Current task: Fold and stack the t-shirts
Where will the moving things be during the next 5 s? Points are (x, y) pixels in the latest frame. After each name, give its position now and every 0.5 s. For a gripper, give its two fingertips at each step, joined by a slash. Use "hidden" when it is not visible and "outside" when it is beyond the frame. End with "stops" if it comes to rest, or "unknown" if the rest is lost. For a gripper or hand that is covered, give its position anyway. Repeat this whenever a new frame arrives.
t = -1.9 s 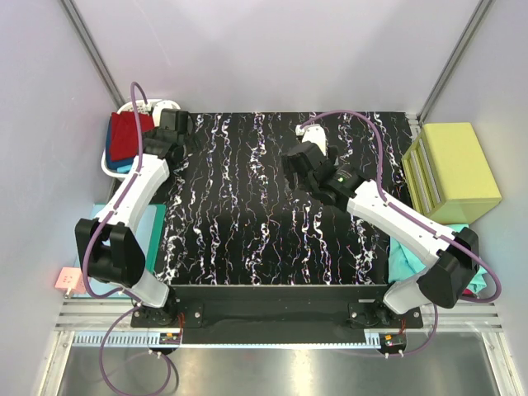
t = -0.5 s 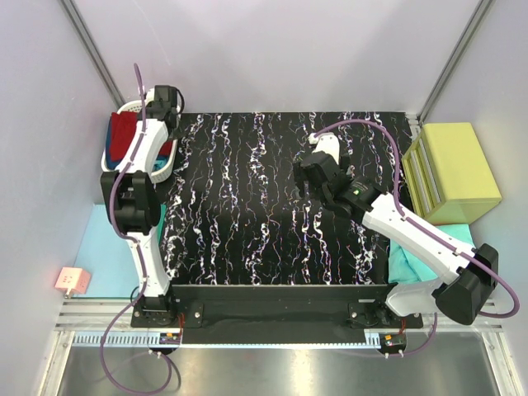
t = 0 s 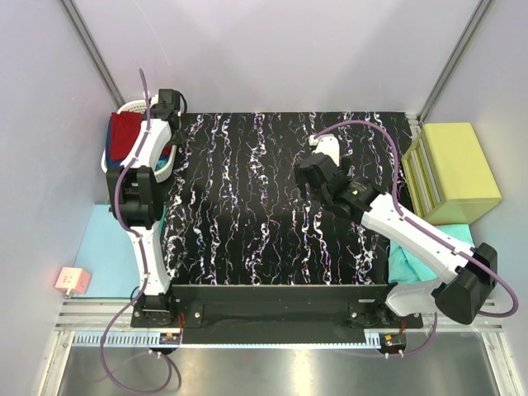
red t-shirt: (142, 135) (142, 135) (142, 135) (207, 151) (221, 195) (219, 218) (219, 218) (219, 218) (219, 218) (219, 218) (236, 203)
left gripper: (181, 143)/(165, 141) (176, 144)/(164, 146) (171, 146)/(167, 146) (198, 131)/(195, 133) (223, 173)/(220, 173) (241, 190)/(229, 193) (246, 179)/(229, 184) (237, 178)/(219, 182) (232, 188)/(214, 191) (229, 193)/(211, 198) (234, 194)/(216, 198)
right gripper: (302, 198)/(320, 200) (302, 198)/(320, 200) (302, 198)/(320, 200) (299, 199)/(317, 201) (296, 199)/(314, 201) (285, 212)/(303, 213) (275, 228)/(292, 225) (261, 234)/(276, 228) (248, 231)/(262, 225) (250, 226)/(256, 224) (262, 192)/(266, 192)

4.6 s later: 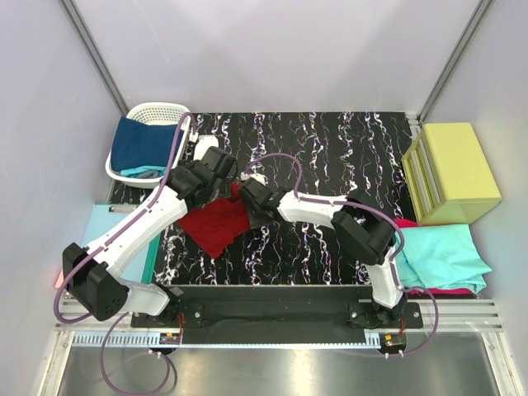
red t-shirt: (219, 218) (242, 197) (265, 176) (286, 162) (306, 182) (308, 189) (306, 204) (305, 207) (303, 182) (294, 133) (288, 168)
left gripper: (229, 194)/(210, 199) (236, 194)/(218, 198) (243, 194)/(225, 198) (248, 187)/(231, 190) (265, 167)/(247, 169) (279, 175)/(262, 176) (281, 195)/(263, 195) (282, 200)/(265, 200) (278, 194)/(261, 196) (258, 203)/(241, 206) (251, 204)/(234, 208)
right gripper: (252, 225)/(255, 224) (267, 179)/(270, 178) (282, 132)/(285, 133) (302, 99)/(305, 102) (325, 111)/(328, 113) (329, 118)/(332, 119) (331, 159)/(334, 161) (324, 168)/(328, 171) (306, 105)/(309, 107) (303, 54)/(306, 53) (286, 70)/(289, 67)

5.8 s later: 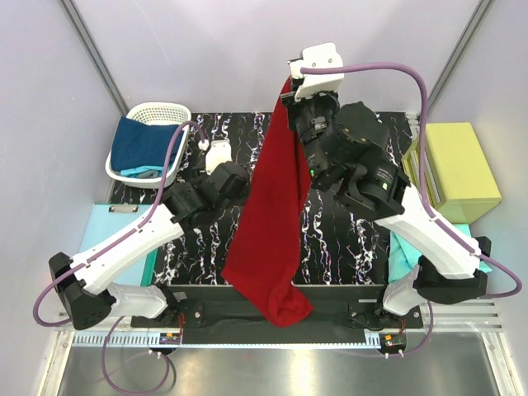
red t-shirt: (271, 210) (277, 213) (281, 215) (281, 216) (281, 218) (281, 218) (281, 218) (281, 218) (277, 216) (264, 211) (260, 210)
left gripper: (246, 202)/(229, 206) (241, 204)/(224, 208) (239, 207)/(221, 211) (247, 212)/(229, 218) (255, 218)/(237, 223) (257, 222)/(239, 227) (258, 226)/(240, 230) (260, 228)/(243, 231) (261, 229)/(244, 232) (257, 228)/(240, 232) (275, 237)/(258, 236)
right gripper: (287, 86)/(290, 84) (275, 110)/(279, 110) (269, 122)/(273, 122) (276, 136)/(283, 137) (289, 161)/(301, 161) (294, 169)/(308, 170) (289, 173)/(303, 173) (289, 174)/(298, 174) (273, 154)/(277, 155) (252, 144)/(256, 145) (250, 147)/(254, 148)

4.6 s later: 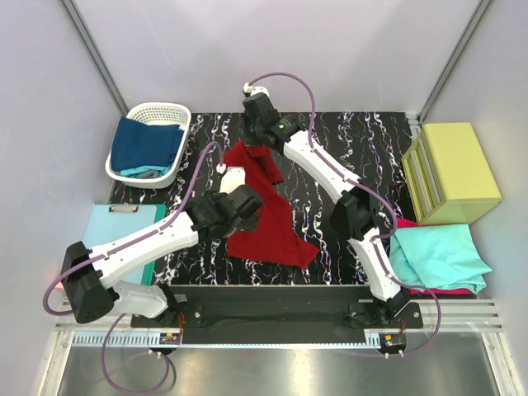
red t-shirt: (261, 210) (260, 210) (260, 208) (260, 208) (260, 208) (260, 208) (259, 208) (257, 201) (246, 183) (238, 170) (266, 181)
left gripper: (256, 228)/(238, 232) (280, 240)/(264, 238) (309, 255)/(296, 265) (324, 262)/(311, 274) (334, 266)/(321, 277) (324, 267)/(317, 274) (305, 269)/(301, 272) (281, 227)/(277, 229) (238, 158)/(235, 160) (230, 111)/(228, 115) (267, 146)/(263, 149)
right gripper: (248, 144)/(252, 144) (251, 148)/(255, 149) (256, 147)/(260, 148) (260, 147)/(264, 148) (263, 148)/(267, 148) (259, 149)/(271, 150) (266, 140)/(283, 142) (280, 141)/(298, 145) (288, 152)/(306, 155) (291, 156)/(308, 158) (295, 153)/(313, 156)

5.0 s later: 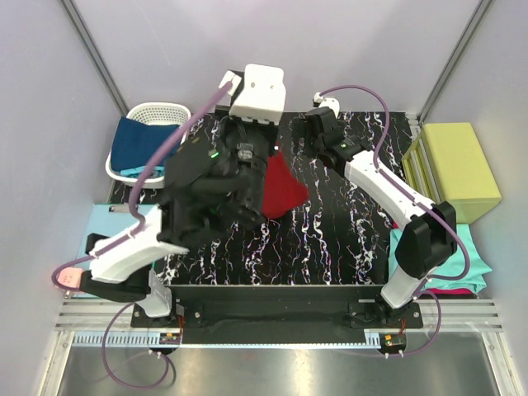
red t-shirt: (267, 180) (223, 208) (194, 213) (202, 212) (206, 212) (206, 211) (207, 214) (207, 215) (206, 216) (238, 198) (288, 160)
left gripper: (271, 148)/(266, 151) (148, 84)/(145, 89) (173, 89)/(170, 93) (171, 96)/(169, 101) (180, 107)/(177, 112) (180, 109)/(177, 114) (184, 118)/(182, 122) (182, 120)/(179, 124) (182, 126)/(179, 130) (182, 130)/(179, 134) (190, 132)/(186, 136)
right gripper: (295, 153)/(313, 156) (298, 154)/(314, 158) (300, 157)/(317, 159) (297, 159)/(314, 162) (283, 176)/(301, 178) (267, 220)/(285, 220) (251, 253)/(266, 248) (241, 255)/(255, 248) (244, 251)/(249, 248) (277, 182)/(281, 183) (311, 128)/(315, 129)

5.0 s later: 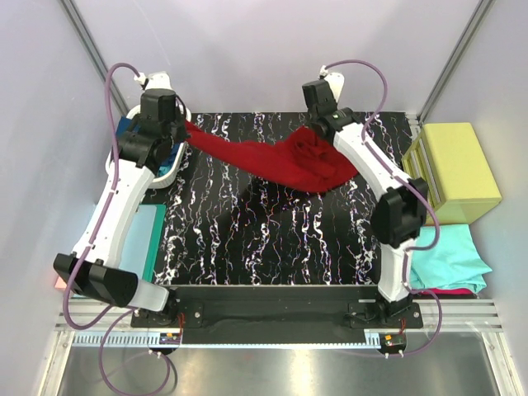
red t-shirt: (289, 159) (278, 164) (271, 167) (271, 167) (271, 167) (271, 167) (273, 168) (278, 170) (318, 173) (319, 176) (315, 178)
left gripper: (187, 132)/(185, 136) (212, 136)/(201, 139) (237, 142)/(218, 145) (246, 168)/(229, 170) (247, 177)/(229, 179) (247, 182)/(229, 183) (245, 185)/(227, 186) (242, 186)/(225, 188) (241, 186)/(224, 188) (253, 174)/(237, 176) (255, 167)/(238, 168)
right gripper: (311, 127)/(315, 128) (307, 134)/(318, 134) (306, 147)/(322, 149) (307, 163)/(324, 165) (319, 163)/(335, 167) (321, 163)/(337, 168) (329, 168)/(339, 171) (341, 145)/(345, 147) (353, 131)/(357, 133) (355, 139)/(360, 140) (355, 143)/(359, 145)

